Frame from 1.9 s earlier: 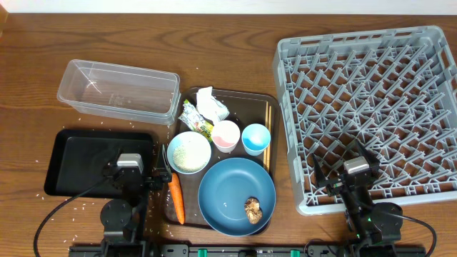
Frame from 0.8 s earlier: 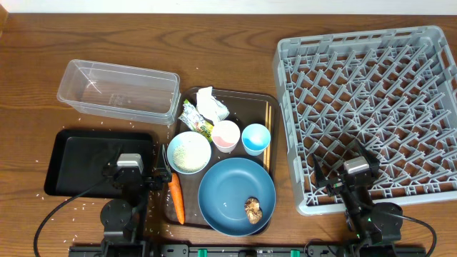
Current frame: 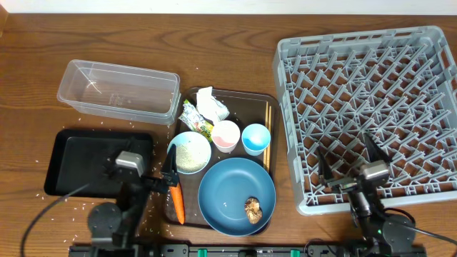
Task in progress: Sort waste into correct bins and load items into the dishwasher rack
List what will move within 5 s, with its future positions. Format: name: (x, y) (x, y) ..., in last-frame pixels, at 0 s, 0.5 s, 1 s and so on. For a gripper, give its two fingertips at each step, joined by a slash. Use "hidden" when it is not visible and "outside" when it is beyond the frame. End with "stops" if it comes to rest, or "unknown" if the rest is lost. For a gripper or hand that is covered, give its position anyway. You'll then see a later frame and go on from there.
pink cup: (226, 136) (226, 136) (226, 136) (226, 136) (226, 136) (223, 139) (213, 118) (211, 100) (224, 101) (228, 101) (252, 91)
robot's left gripper: (135, 137)/(174, 146) (149, 87)/(186, 93) (186, 85)/(217, 85) (202, 122)/(228, 127) (208, 130)/(221, 132) (213, 137)/(214, 137) (205, 114)/(206, 114) (209, 98)/(209, 98) (223, 100)/(223, 101) (224, 101)/(224, 101) (216, 96)/(225, 100)
robot's right gripper: (320, 146)/(362, 134) (315, 114)/(355, 104) (297, 90)/(330, 87) (303, 89)/(338, 91) (306, 91)/(341, 95) (307, 90)/(342, 95) (306, 90)/(341, 94) (269, 87)/(285, 73) (233, 118)/(241, 88) (225, 119)/(227, 96) (243, 107)/(249, 90)

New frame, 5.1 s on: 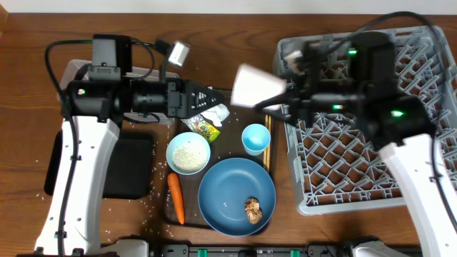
pink cup: (258, 89) (381, 88) (426, 144) (418, 156) (419, 154) (421, 152) (421, 152) (421, 152) (421, 152) (421, 152) hidden
light blue cup: (256, 139) (256, 139) (256, 139) (256, 139) (256, 139) (256, 139) (255, 139) (250, 133) (230, 96) (223, 88) (227, 91)
robot's left gripper: (211, 93)/(221, 98) (193, 86)/(204, 88) (193, 87)/(204, 89) (192, 90)/(204, 91) (200, 105)/(224, 112) (210, 113)/(233, 121) (232, 128)/(250, 136) (246, 141)/(247, 141) (221, 94)/(222, 94) (223, 88)/(223, 88) (227, 91)/(227, 91)
robot's right gripper: (260, 100)/(268, 85) (381, 103)/(402, 110) (422, 142)/(441, 156) (414, 144)/(439, 166) (397, 87)/(427, 105) (401, 104)/(429, 124) (401, 104)/(432, 126) (401, 105)/(432, 127) (365, 93)/(396, 103) (257, 105)/(274, 77) (240, 119)/(249, 75)

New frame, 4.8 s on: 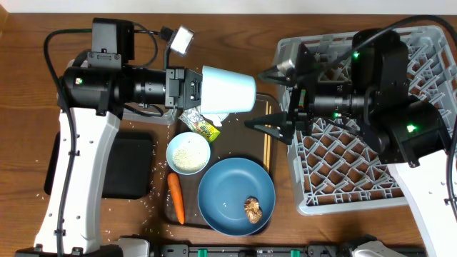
light blue cup: (228, 91) (227, 91) (227, 90) (278, 81) (369, 104) (397, 147) (381, 161) (375, 164) stops
robot's left gripper: (226, 91)/(226, 91) (227, 91)/(227, 91) (227, 92)/(227, 92) (221, 86)/(227, 87) (217, 85)/(226, 85) (217, 86)/(226, 86) (211, 85)/(223, 85) (187, 118)/(210, 117) (182, 111)/(204, 112) (189, 109)/(206, 108) (199, 114)/(200, 114)
robot's right gripper: (242, 118)/(254, 78) (239, 117)/(245, 74) (227, 112)/(231, 82) (270, 95)/(286, 76) (396, 116)/(420, 125) (391, 149)/(410, 161) (384, 146)/(410, 163) (381, 76)/(412, 86) (363, 78)/(391, 86) (357, 81)/(385, 89) (357, 83)/(385, 91)

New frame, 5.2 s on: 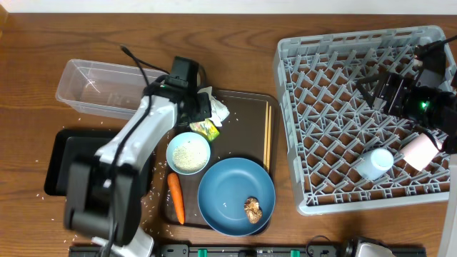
yellow-green foil wrapper: (200, 121) (199, 106) (194, 110) (193, 110) (193, 109) (194, 104) (149, 101) (146, 104) stops
robot's left gripper: (202, 112)/(203, 112) (174, 87)/(174, 87) (204, 104)/(219, 107) (189, 100)/(205, 103) (195, 102)/(204, 103) (201, 96)/(202, 96) (144, 83)/(145, 82) (137, 87)/(150, 72) (198, 98)/(219, 100) (203, 110)/(219, 113) (212, 100)/(212, 100)

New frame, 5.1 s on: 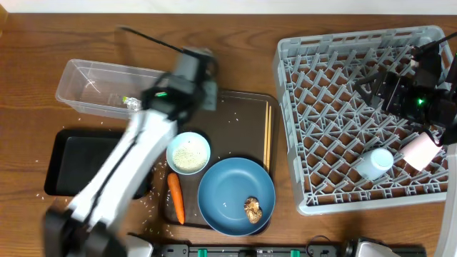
orange carrot: (176, 197) (176, 197) (176, 197) (176, 197) (176, 197) (176, 197) (178, 197) (175, 195) (154, 184) (138, 169) (126, 153)
robot's left gripper: (200, 85)/(201, 85) (145, 88)/(160, 85) (148, 112)/(174, 107) (171, 155)/(186, 155) (166, 192)/(184, 188) (173, 196)/(190, 192) (175, 197)/(189, 193) (177, 198)/(183, 196) (160, 189)/(166, 186) (115, 157)/(118, 151) (123, 163)/(132, 140)

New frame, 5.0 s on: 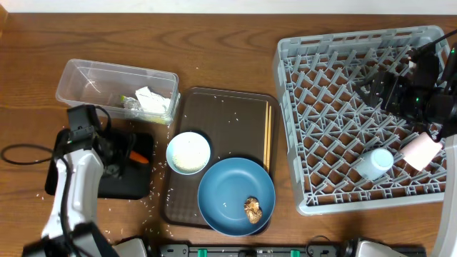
blue plate: (236, 196) (236, 196) (236, 196) (236, 196) (234, 187) (210, 170) (114, 156) (72, 155) (69, 146) (101, 132) (156, 112)
brown food scrap: (253, 210) (253, 210) (253, 210) (251, 210) (251, 200) (231, 180) (138, 158) (93, 163) (101, 164) hidden hidden
robot's left gripper: (123, 163)/(132, 140) (150, 157)/(172, 148) (185, 194)/(204, 194) (197, 198)/(212, 200) (205, 193)/(206, 194) (175, 172)/(176, 172) (73, 181)/(74, 180) (41, 172)/(41, 172) (46, 152)/(47, 152) (58, 158)/(59, 158) (131, 104)/(132, 103)
robot's right gripper: (357, 86)/(388, 99) (358, 81)/(391, 93) (358, 81)/(391, 94) (358, 80)/(391, 92) (358, 80)/(391, 93) (358, 80)/(391, 93) (358, 79)/(391, 92) (359, 76)/(393, 88) (360, 72)/(394, 84) (357, 76)/(391, 87) (287, 73)/(314, 67)

